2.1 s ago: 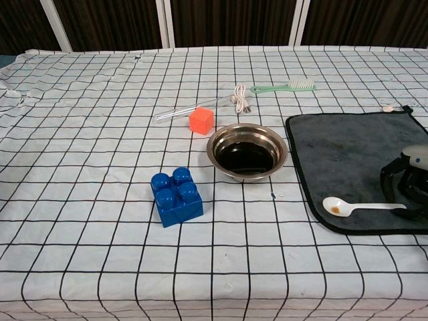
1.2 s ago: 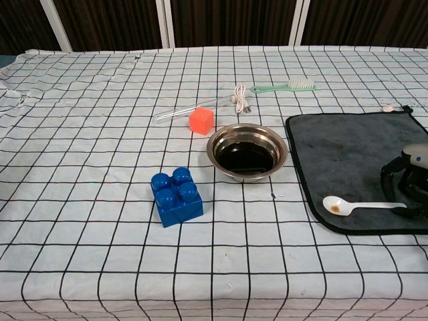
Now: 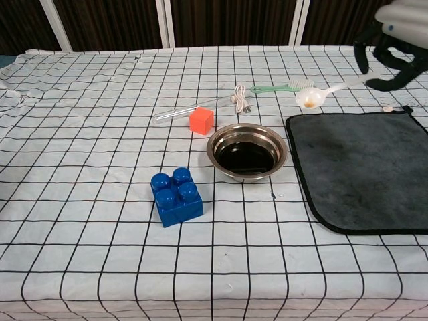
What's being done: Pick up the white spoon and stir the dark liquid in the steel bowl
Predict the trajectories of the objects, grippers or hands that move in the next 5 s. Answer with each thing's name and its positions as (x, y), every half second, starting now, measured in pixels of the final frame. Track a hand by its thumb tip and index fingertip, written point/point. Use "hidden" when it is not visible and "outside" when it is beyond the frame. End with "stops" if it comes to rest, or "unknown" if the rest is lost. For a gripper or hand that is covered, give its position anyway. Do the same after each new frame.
white plastic spoon: (332, 90) (294, 80) (266, 96) (253, 117) (251, 128) (250, 138) (248, 141) (253, 134) (264, 136) (272, 144) (259, 152)
silver robot hand with black fingers: (368, 83)/(364, 71) (324, 64)/(318, 53) (294, 74)/(288, 64) (281, 96)/(276, 86) (279, 108)/(274, 99) (276, 118)/(271, 109) (273, 121)/(268, 113) (277, 114)/(272, 106) (289, 115)/(284, 107) (297, 122)/(292, 114) (283, 130)/(278, 122)

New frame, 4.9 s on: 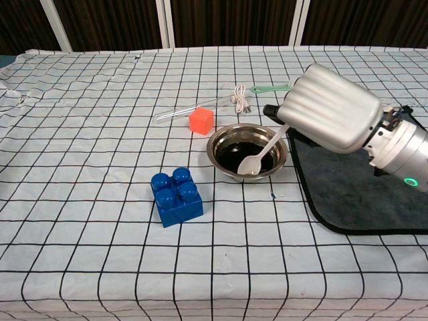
white plastic spoon: (263, 152) (239, 148) (241, 134) (259, 133) (267, 143) (264, 156) (235, 156) (245, 138) (263, 148) (262, 156) (246, 149)
steel bowl with dark liquid: (247, 152) (243, 154) (243, 154) (243, 154) (243, 154) (243, 154) (233, 159) stops
silver robot hand with black fingers: (288, 130)/(284, 123) (262, 126)/(257, 119) (265, 113)/(261, 106) (284, 112)/(280, 105) (293, 122)/(288, 114) (290, 136)/(285, 128) (260, 138)/(256, 130) (272, 122)/(267, 114) (291, 131)/(286, 122) (290, 137)/(286, 128) (274, 130)/(269, 121)

